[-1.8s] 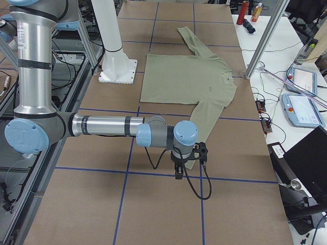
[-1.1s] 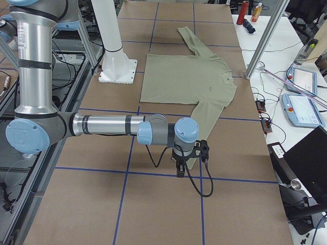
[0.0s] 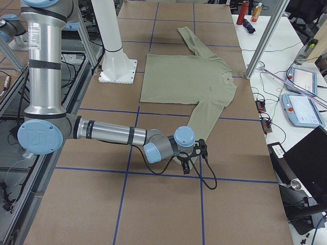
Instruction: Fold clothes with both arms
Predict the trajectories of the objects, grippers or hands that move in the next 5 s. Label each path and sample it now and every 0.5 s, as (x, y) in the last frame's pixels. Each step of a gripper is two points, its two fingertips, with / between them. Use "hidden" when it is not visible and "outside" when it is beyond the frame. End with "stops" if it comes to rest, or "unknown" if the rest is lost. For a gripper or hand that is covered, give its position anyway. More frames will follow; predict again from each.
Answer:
robot's right gripper: (182, 154)/(185, 170) (185, 155)/(188, 171) (183, 154)/(186, 169) (182, 154)/(185, 169) (181, 155)/(184, 170) (180, 157)/(183, 171) (180, 159)/(182, 169) (181, 160)/(182, 166) (184, 158)/(184, 158) (192, 138)/(192, 138) (206, 101)/(206, 101)

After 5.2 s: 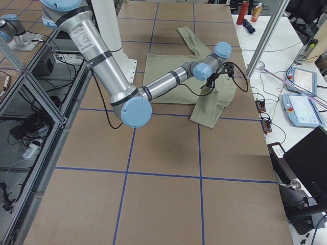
robot's left gripper: outside/(186, 1) outside/(186, 1) outside/(186, 1) outside/(186, 1) outside/(186, 1) outside/(186, 1) outside/(186, 2) (189, 4)/(188, 8) (185, 17)/(186, 20) (181, 24)/(183, 28) (181, 25)/(183, 29)
robot's right gripper: (207, 89)/(207, 89) (208, 61)/(208, 61) (199, 50)/(199, 51) (194, 46)/(194, 47) (193, 47)/(193, 47) (187, 44)/(188, 47) (187, 41)/(190, 50) (193, 48)/(195, 56) (198, 69)/(200, 78) (198, 87)/(202, 98) (198, 89)/(202, 101)

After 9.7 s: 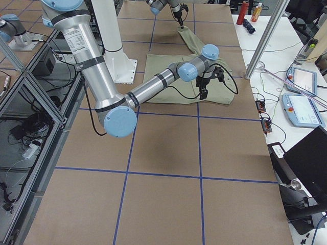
robot's left gripper: (182, 28)/(182, 29) (187, 29)/(187, 29) (197, 32)/(197, 32) (205, 46)/(205, 46) (197, 66)/(197, 66) (195, 75)/(196, 75) (187, 82)/(190, 83) (187, 76)/(191, 80) (185, 58)/(187, 62) (177, 41)/(177, 46) (174, 37)/(173, 41)
robot's right gripper: (198, 87)/(201, 99) (193, 94)/(196, 106) (187, 106)/(189, 119) (184, 113)/(186, 126) (184, 114)/(186, 127) (184, 114)/(186, 127) (184, 113)/(186, 126) (185, 111)/(187, 124) (182, 102)/(183, 114) (166, 93)/(165, 104) (152, 92)/(150, 102)

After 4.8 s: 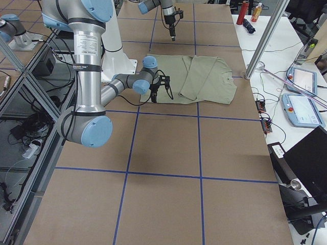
robot's left gripper: (174, 37)/(174, 41) (173, 37)/(173, 41) (173, 37)/(172, 41) (173, 36)/(172, 40) (173, 37)/(172, 41) (167, 42)/(166, 47) (152, 49)/(152, 55) (148, 51)/(149, 57) (148, 53)/(149, 58) (148, 54)/(149, 58) (148, 56)/(148, 56)
robot's right gripper: (157, 92)/(156, 102) (148, 93)/(147, 103) (146, 96)/(144, 105) (145, 99)/(144, 104) (144, 101)/(144, 102) (144, 99)/(144, 99) (146, 93)/(146, 93) (147, 93)/(147, 93) stops

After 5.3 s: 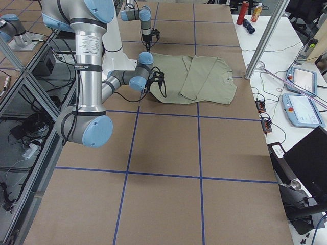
olive green long-sleeve shirt: (191, 79) (184, 78) (178, 77) (175, 77) (181, 77) (185, 78) (187, 78) (188, 78) stops
robot's left gripper: (149, 54)/(149, 54) (146, 46)/(146, 47) (135, 42)/(135, 42) (135, 41)/(135, 41) (155, 37)/(155, 37) (173, 37)/(173, 37) (188, 40)/(188, 40) (197, 49)/(197, 49) (201, 49)/(201, 50) (203, 50)/(203, 50) (203, 51)/(204, 51)
robot's right gripper: (148, 92)/(148, 92) (142, 89)/(141, 89) (129, 85)/(129, 86) (133, 85)/(133, 86) (161, 86)/(161, 86) (185, 84)/(185, 84) (202, 87)/(202, 87) (208, 90)/(208, 91) (210, 93)/(210, 93) stops

